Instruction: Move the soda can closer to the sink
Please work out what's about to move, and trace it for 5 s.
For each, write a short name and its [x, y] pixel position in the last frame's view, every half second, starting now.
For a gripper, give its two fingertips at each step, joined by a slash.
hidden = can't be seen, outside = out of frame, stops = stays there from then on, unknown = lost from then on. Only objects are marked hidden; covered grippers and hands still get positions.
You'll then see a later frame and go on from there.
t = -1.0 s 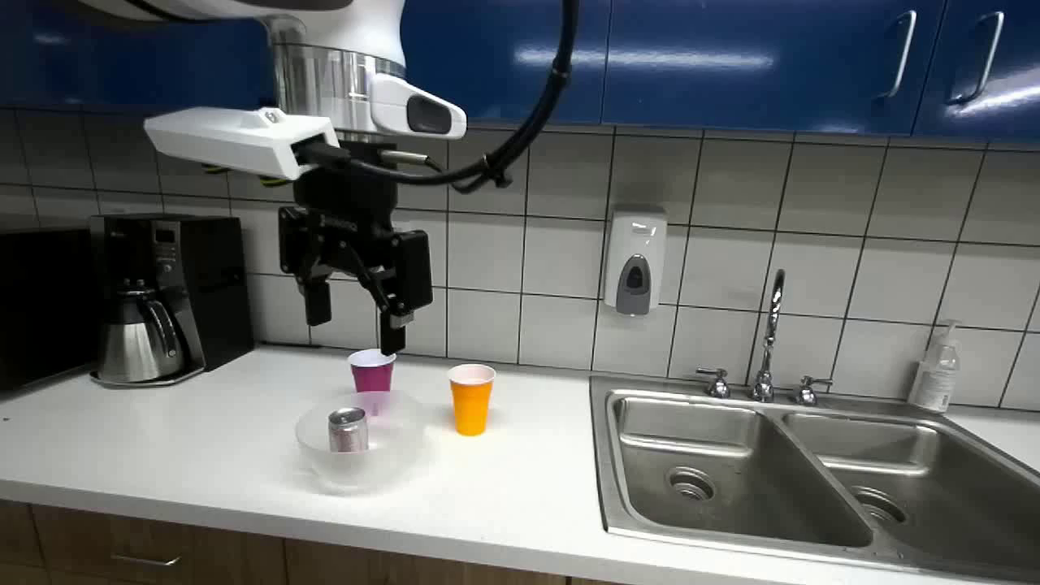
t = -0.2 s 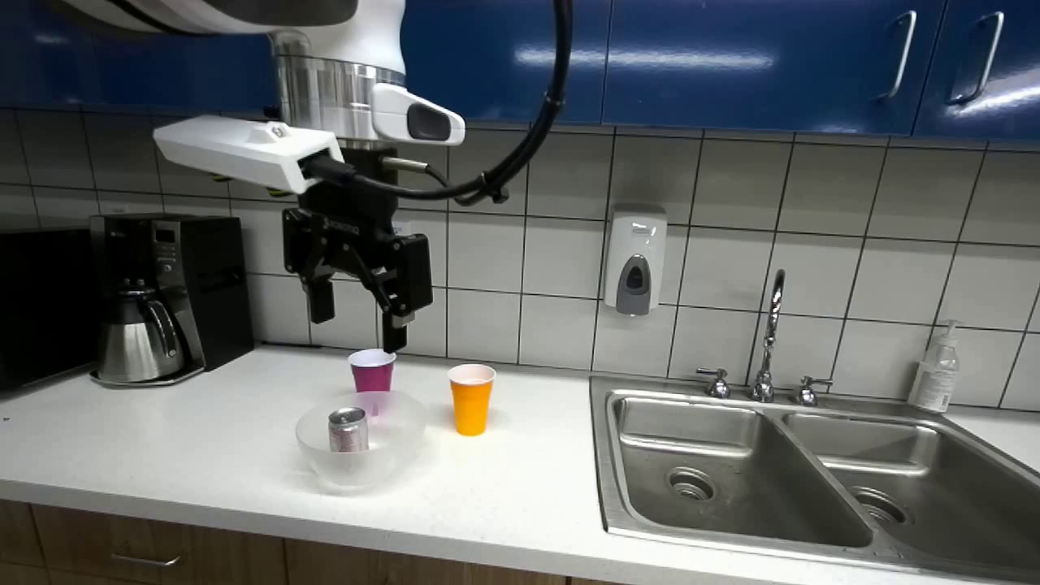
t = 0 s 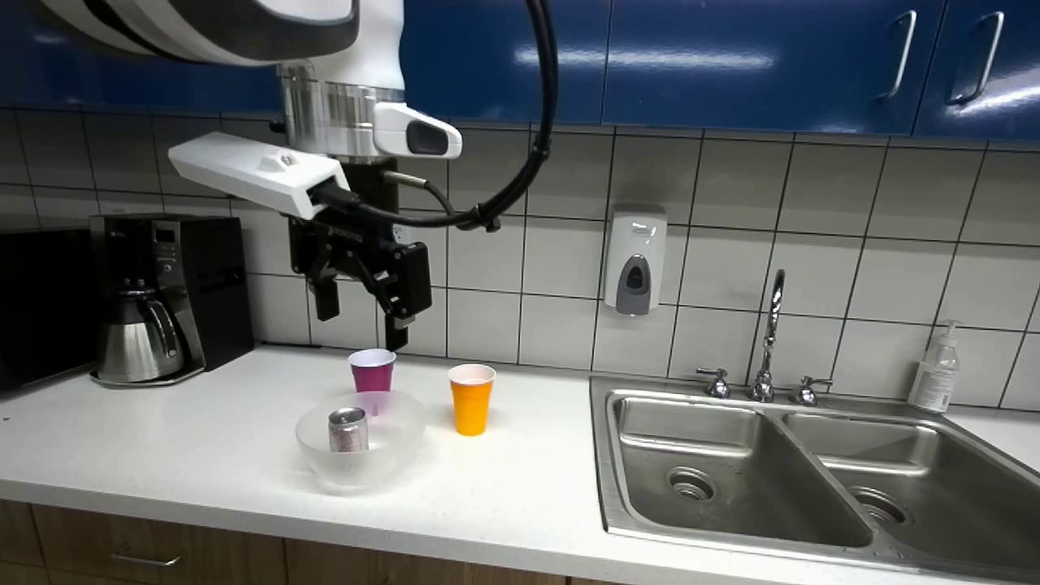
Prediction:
silver soda can: [349, 444] [349, 444] [349, 444] [349, 444] [349, 444] [349, 444] [349, 444] [347, 444] [345, 443] [348, 432] [363, 401]
gripper: [399, 346]/[332, 321] [380, 364]/[319, 339] [368, 384]/[311, 362] [370, 403]/[317, 385] [366, 411]/[316, 394] [367, 421]/[320, 406] [368, 431]/[322, 416] [370, 438]/[324, 423] [364, 440]/[333, 430] [367, 432]/[335, 423] [378, 396]/[346, 388]

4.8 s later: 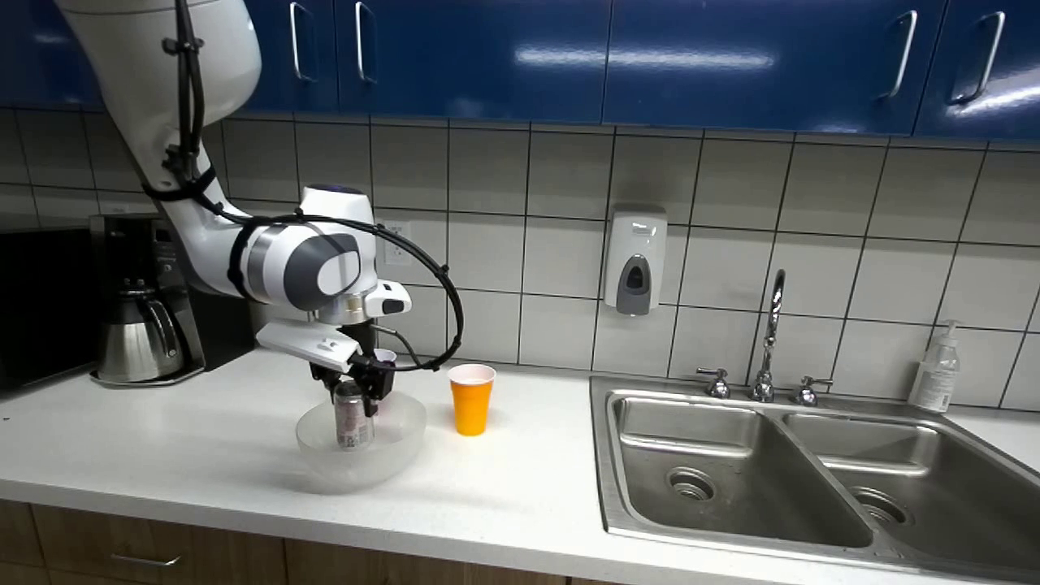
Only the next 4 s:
silver soda can: [353, 416] [379, 378] [416, 364] [458, 386] [479, 422] [481, 446] [485, 453] stops
gripper: [371, 412]/[339, 404] [394, 374]/[363, 365] [433, 362]/[402, 352] [478, 382]/[446, 371] [498, 420]/[465, 408] [498, 445]/[467, 432] [510, 446]/[464, 427] [510, 423]/[464, 409] [495, 392]/[446, 382]

